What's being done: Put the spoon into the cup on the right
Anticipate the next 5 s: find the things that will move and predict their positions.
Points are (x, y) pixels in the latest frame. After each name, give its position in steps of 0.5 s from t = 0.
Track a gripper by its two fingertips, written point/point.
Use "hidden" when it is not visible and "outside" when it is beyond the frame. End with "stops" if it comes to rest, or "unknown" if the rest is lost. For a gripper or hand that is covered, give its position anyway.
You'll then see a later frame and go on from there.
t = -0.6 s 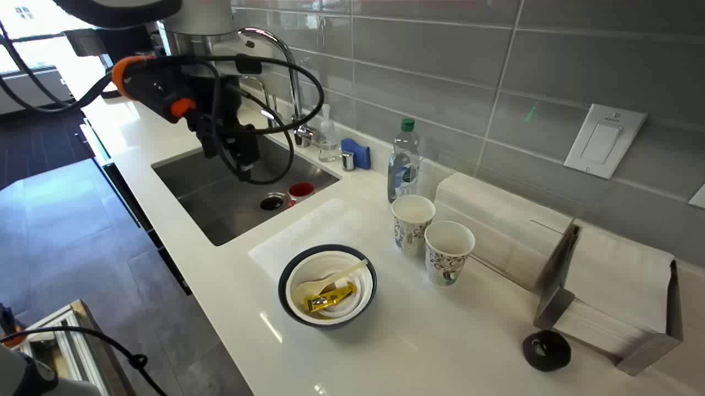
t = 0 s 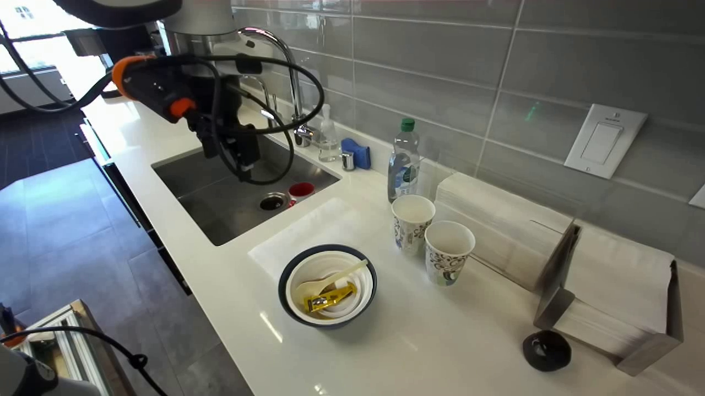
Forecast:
cream plastic spoon: (329, 279) (329, 279) (329, 279) (329, 279) (329, 279) (329, 279) (329, 279) (329, 279) (332, 277) (343, 253) (378, 214)
gripper: (245, 179)/(215, 159) (290, 206)/(261, 182) (333, 258)/(307, 227) (352, 273)/(333, 249) (360, 274)/(350, 262) (360, 279)/(351, 268) (360, 277)/(349, 264) (356, 275)/(348, 266) (355, 272)/(352, 269) (366, 242)/(362, 238) (399, 199)/(395, 196)

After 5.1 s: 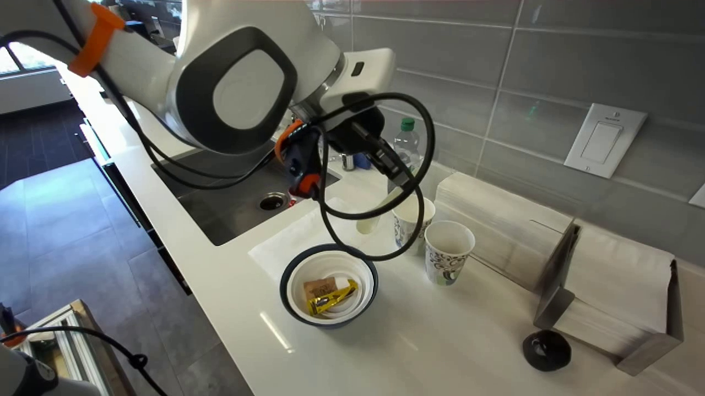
cream plastic spoon: (388, 204) (468, 167) (515, 148) (512, 152) (503, 166) (477, 212) (469, 227) (459, 243) stops
gripper: (410, 187)/(406, 184) (489, 141)/(484, 137) (538, 131)/(532, 126) (540, 134)/(534, 129) (543, 129)/(538, 125) (496, 196)/(493, 192) (488, 214)/(485, 210) (475, 228)/(471, 224) (472, 223)/(455, 206) (449, 246)/(423, 218) (414, 263)/(390, 235)

